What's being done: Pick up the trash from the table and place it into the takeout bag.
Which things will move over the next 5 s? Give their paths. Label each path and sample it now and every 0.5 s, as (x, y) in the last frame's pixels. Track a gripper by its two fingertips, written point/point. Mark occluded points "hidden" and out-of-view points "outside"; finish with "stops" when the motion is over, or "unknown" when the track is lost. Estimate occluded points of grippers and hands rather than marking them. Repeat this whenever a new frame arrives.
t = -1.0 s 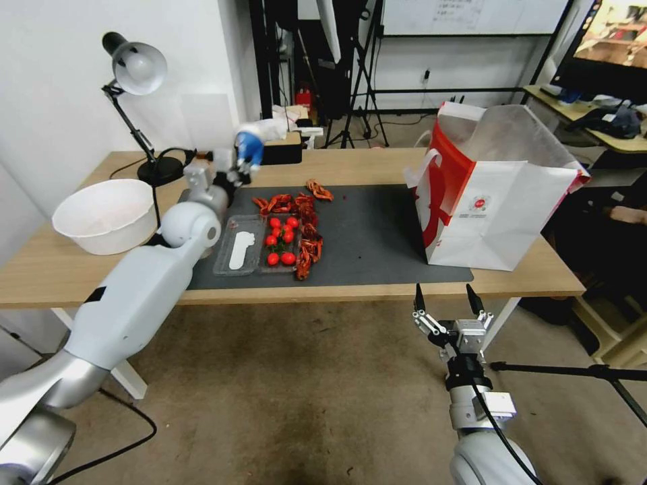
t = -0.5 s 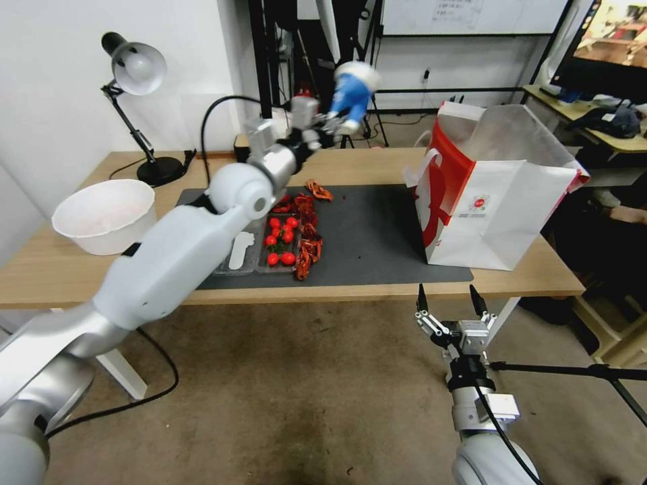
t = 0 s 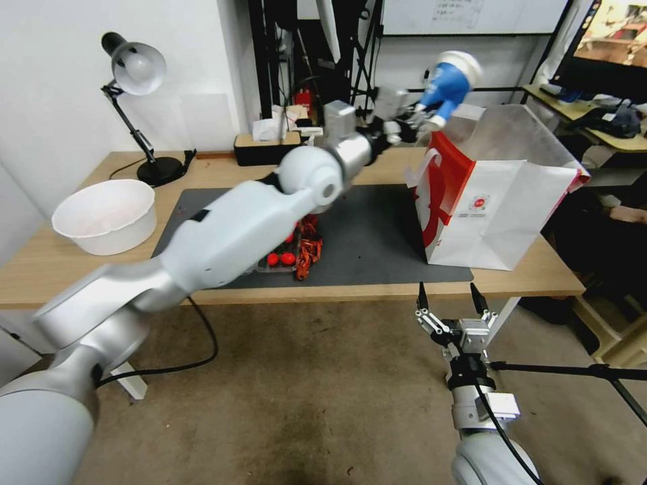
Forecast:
blue paper cup with white lid: (449, 89) (477, 100) (500, 109) hidden hidden hidden hidden hidden hidden hidden hidden
robot's left gripper: (444, 99)/(448, 101) (486, 111)/(490, 113) (482, 117)/(498, 124) (466, 103)/(508, 118) (367, 79)/(412, 86) (277, 109)/(318, 114) (205, 151)/(249, 158) (171, 194)/(219, 198) (142, 244)/(193, 246) (133, 274)/(184, 273) (135, 290)/(186, 288)
robot's right gripper: (473, 284)/(423, 283) (473, 283)/(423, 281) (474, 281)/(424, 279) (476, 282)/(426, 279) (474, 282)/(424, 280) (474, 283)/(424, 281) (470, 285)/(419, 284) (468, 288)/(415, 287) (468, 290)/(415, 289) stops

